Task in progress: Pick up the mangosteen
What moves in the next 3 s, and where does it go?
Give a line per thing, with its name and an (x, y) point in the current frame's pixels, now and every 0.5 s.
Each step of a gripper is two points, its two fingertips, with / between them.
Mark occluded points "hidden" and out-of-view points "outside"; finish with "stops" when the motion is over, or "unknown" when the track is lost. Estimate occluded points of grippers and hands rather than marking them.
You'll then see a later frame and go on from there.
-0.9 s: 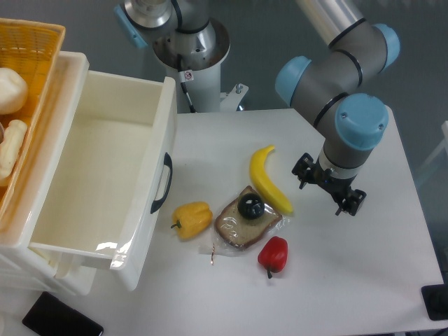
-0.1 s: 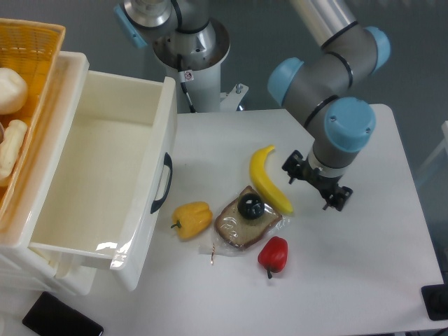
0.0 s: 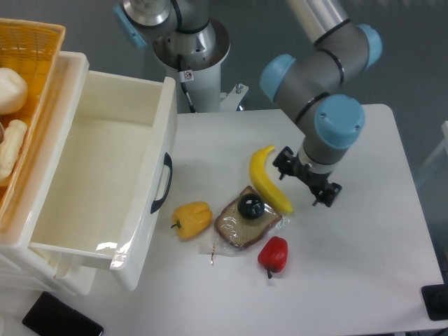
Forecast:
dark round mangosteen: (251, 207) (251, 207) (251, 207) (251, 207) (254, 208) (261, 212) (286, 215)
gripper: (318, 202)/(287, 178) (288, 197)/(257, 176) (272, 209)/(240, 190) (267, 213)/(236, 194) (263, 212)/(242, 199) (260, 211)/(252, 206) (289, 216)/(284, 212)

